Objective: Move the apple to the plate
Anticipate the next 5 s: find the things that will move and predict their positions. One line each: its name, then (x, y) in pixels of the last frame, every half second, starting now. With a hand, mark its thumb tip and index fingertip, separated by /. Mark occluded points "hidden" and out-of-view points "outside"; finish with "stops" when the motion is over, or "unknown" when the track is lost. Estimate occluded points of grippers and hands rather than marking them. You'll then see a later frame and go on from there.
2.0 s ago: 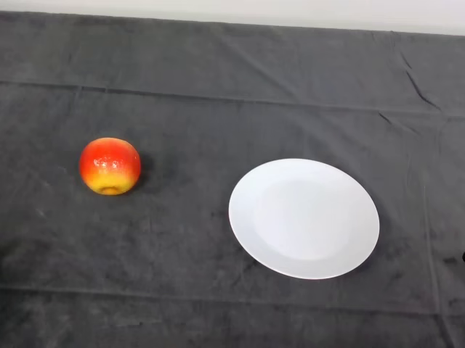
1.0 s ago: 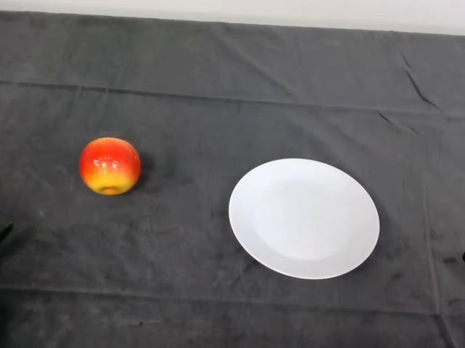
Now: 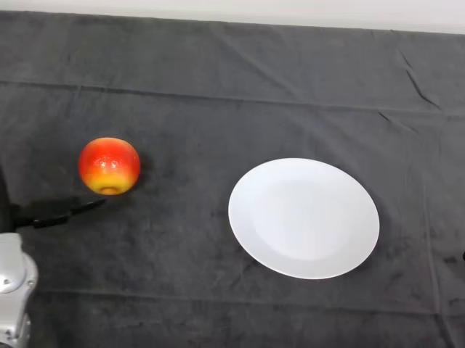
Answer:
red and yellow apple: (110, 166) (110, 166) (110, 166) (110, 166) (128, 167) (139, 152) (189, 139) (249, 133) (283, 176) (297, 202) (310, 223)
left robot hand: (105, 201)/(0, 91) (135, 179)/(15, 57) (146, 194)/(36, 82) (161, 208)/(55, 100) (151, 184)/(126, 131) (162, 172)/(141, 116) (208, 165)/(195, 102) (264, 165)/(264, 97) (293, 212)/(307, 144) (304, 236)/(324, 171) (298, 263)/(305, 124)

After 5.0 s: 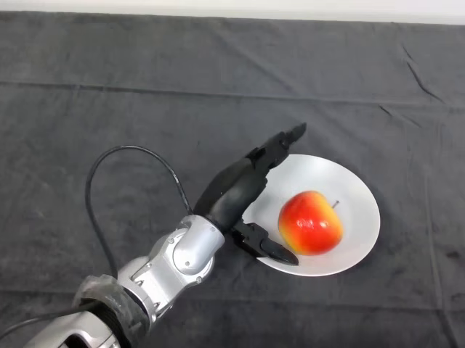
red and yellow apple: (310, 223) (317, 220) (311, 212) (303, 208) (300, 207) (302, 199) stops
left robot hand: (298, 263)/(305, 124) (265, 241)/(266, 88) (203, 198)/(163, 33) (120, 175)/(12, 20) (52, 183)/(0, 72) outside outside outside outside outside outside

